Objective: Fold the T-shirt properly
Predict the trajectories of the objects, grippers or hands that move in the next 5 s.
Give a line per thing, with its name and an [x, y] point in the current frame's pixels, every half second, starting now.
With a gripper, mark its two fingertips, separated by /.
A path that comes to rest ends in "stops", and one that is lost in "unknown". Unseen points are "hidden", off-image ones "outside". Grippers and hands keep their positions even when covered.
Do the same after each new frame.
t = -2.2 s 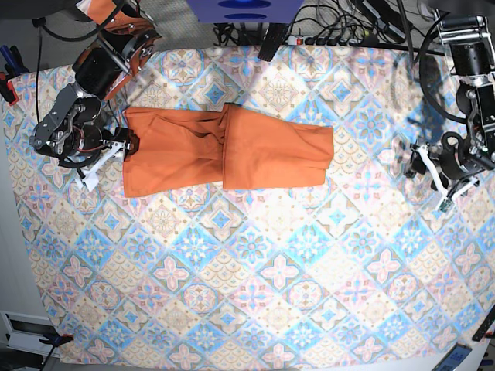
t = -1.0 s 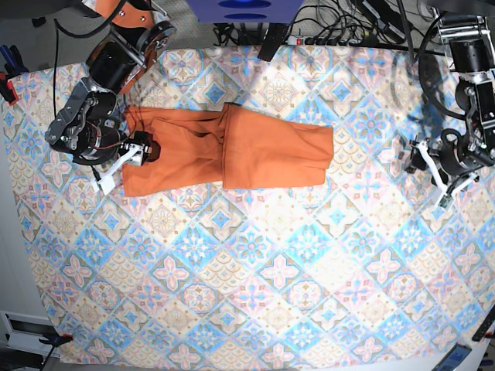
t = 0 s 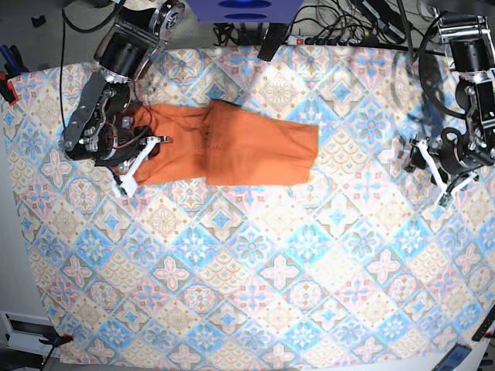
orange T-shirt: [217, 145] [227, 148] [237, 151] [247, 154] [251, 152] [257, 150] stops
robot's left gripper: [431, 171]/[408, 159] [430, 168]/[408, 156] [430, 155]/[408, 140] [396, 151]/[384, 145] [398, 150]/[387, 143] [398, 146]/[387, 139] [399, 146]/[387, 139] [359, 159]/[349, 147] [342, 139]/[336, 125] [336, 121]/[331, 107] [313, 129]/[311, 125]
robot's right gripper: [153, 142]/[150, 142] [158, 159]/[155, 160] [204, 163]/[200, 166] [245, 144]/[242, 147] [260, 147]/[253, 154] [282, 131]/[262, 154] [246, 172]/[240, 174] [215, 168]/[213, 169] [176, 172]/[174, 172] [176, 166]/[174, 165] [174, 157]/[172, 157]

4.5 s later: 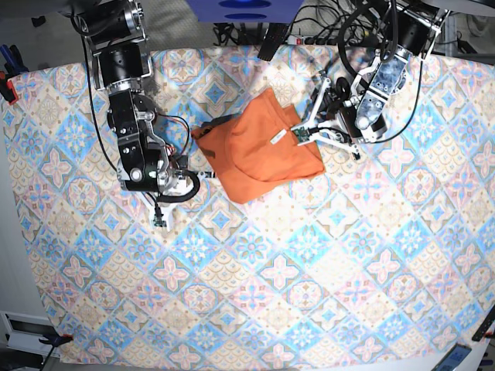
orange T-shirt: [261, 148] [259, 149] [250, 158] [239, 168] [233, 170] [231, 171] stops
robot's left gripper: [336, 121]/[331, 107] [313, 129]/[311, 125] [307, 143]/[306, 140] [291, 164]/[289, 161] [249, 189]/[246, 185] [242, 206]/[240, 203] [317, 214]/[314, 211] [311, 148]/[309, 146] [302, 131]/[301, 129] [287, 132]/[285, 130] [272, 144]/[271, 142]
robot's right gripper: [176, 166]/[174, 165] [174, 157]/[172, 157] [169, 142]/[167, 142] [193, 120]/[192, 120] [221, 113]/[220, 114] [223, 119]/[222, 119] [208, 122]/[207, 122] [198, 132]/[197, 132] [184, 144]/[184, 143] [158, 173]/[157, 172] [148, 170]/[147, 169]

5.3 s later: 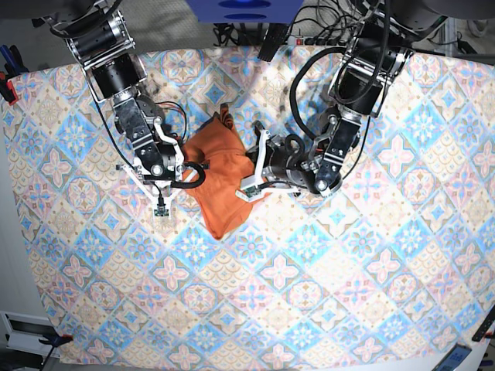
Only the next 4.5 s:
robot's left gripper: [264, 151]/[263, 149] [271, 174]/[270, 172] [265, 195]/[263, 193] [332, 186]/[331, 184] [374, 140]/[372, 138] [376, 79]/[374, 77] [369, 33]/[368, 32] outside outside [320, 19]/[318, 19]
robot's right gripper: [164, 165]/[163, 164] [195, 148]/[194, 148] [206, 140]/[205, 140] [138, 154]/[137, 153] [58, 91]/[57, 90] [39, 31]/[38, 30] outside outside outside [157, 16]/[157, 16]

